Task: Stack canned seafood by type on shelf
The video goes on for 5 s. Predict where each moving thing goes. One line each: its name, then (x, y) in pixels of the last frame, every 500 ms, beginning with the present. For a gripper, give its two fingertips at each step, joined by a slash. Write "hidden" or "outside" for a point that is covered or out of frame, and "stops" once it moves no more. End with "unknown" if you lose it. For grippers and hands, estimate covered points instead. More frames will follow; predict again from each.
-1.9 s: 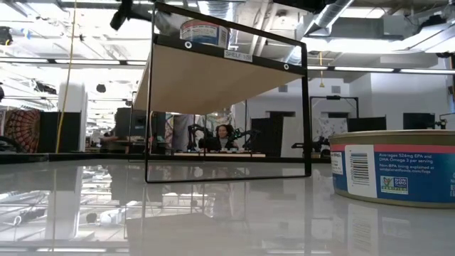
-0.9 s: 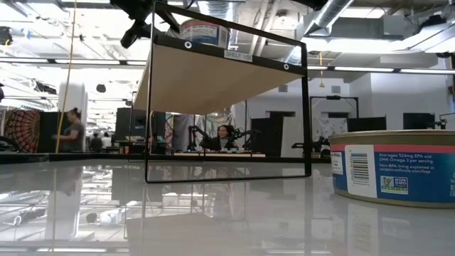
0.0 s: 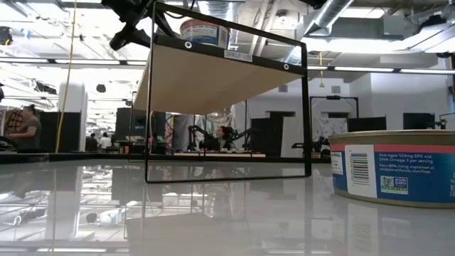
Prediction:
robot's left gripper: (163, 51)/(173, 39) (166, 47)/(175, 34) (166, 48)/(175, 35) (163, 51)/(175, 35) (159, 55)/(172, 38) (159, 52)/(171, 35) (157, 54)/(172, 32) (151, 41)/(162, 20) (85, 41)/(65, 10) outside outside
robot's right gripper: outside outside outside outside outside outside outside outside outside outside/(274, 5) outside

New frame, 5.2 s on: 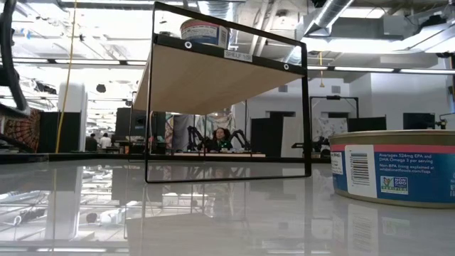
silver can with green label: hidden hidden (1, 160) (1, 160) (7, 160) (18, 160) stops
robot's left gripper: outside outside outside outside outside (8, 148)/(8, 148) (9, 147)/(9, 147) (34, 122)/(34, 122) (76, 106)/(74, 100) (46, 140)/(40, 134) (43, 144)/(36, 139)

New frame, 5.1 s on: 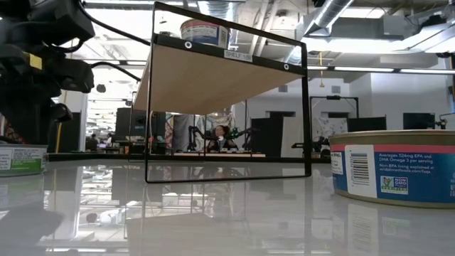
silver can with green label: (18, 160) (23, 151) (28, 143) (35, 139) (36, 140) (29, 139) (19, 139) (10, 138) (14, 139) (11, 138) (78, 36)
robot's left gripper: (43, 147)/(35, 142) (39, 152)/(38, 152) (26, 159)/(26, 159) (40, 148)/(40, 148) (76, 97)/(76, 97) (54, 109)/(52, 102) (33, 95)/(32, 95) (7, 87)/(8, 89) outside/(7, 108) outside (45, 57)/(28, 51)

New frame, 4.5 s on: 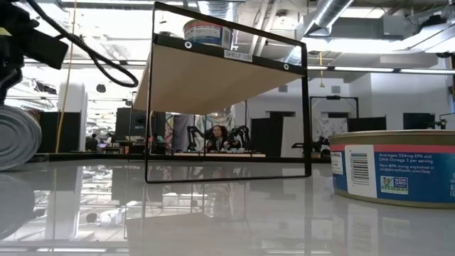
silver can with green label: (11, 138) (78, 36) (115, 19) (145, 23) (175, 27) (175, 26) (175, 26) (175, 26) (175, 28) (174, 31) (174, 33)
robot's left gripper: outside (45, 57)/(28, 51) outside (167, 7)/(162, 17) (169, 21)/(163, 31) (172, 19)/(164, 30) (176, 18)/(167, 30) (179, 17)/(171, 29) (177, 21)/(169, 32) (176, 20)/(170, 31) outside

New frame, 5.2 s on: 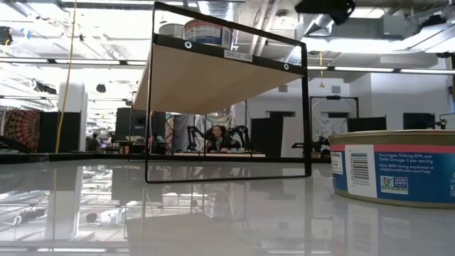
blue and pink can: (401, 169) (401, 169) (400, 168) (395, 163) (387, 144) (387, 144) (387, 144) (388, 144) (389, 144) (378, 96) (326, 51)
robot's left gripper: outside outside outside outside outside (105, 4)/outside outside outside outside outside outside
robot's right gripper: outside/(295, 7) (387, 79)/(371, 104) (387, 134)/(375, 153) (382, 159)/(376, 162) (382, 162)/(381, 162) (376, 89)/(373, 94) (400, 75)/(382, 96) (397, 125)/(379, 123) (403, 135)/(386, 129) (392, 92)/(381, 84) (337, 45)/(333, 36)

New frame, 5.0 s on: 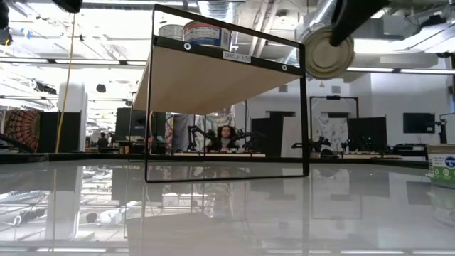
blue and pink can: (326, 51) (260, 9) (210, 2) (203, 9) (205, 6) (206, 8) stops
flat copper-coloured tin: (444, 153) (444, 153) (444, 153) (444, 153) (444, 153) (444, 153) (444, 153) (444, 153) (444, 153) (444, 153) (436, 148)
robot's right gripper: (337, 45)/(333, 36) outside outside (211, 14)/outside (221, 24)/(218, 5) (226, 18)/(223, 0) (281, 1)/(276, 5) (376, 55)/(364, 60) (433, 129)/(415, 127) (441, 140)/(419, 138) (438, 154)/(428, 154)

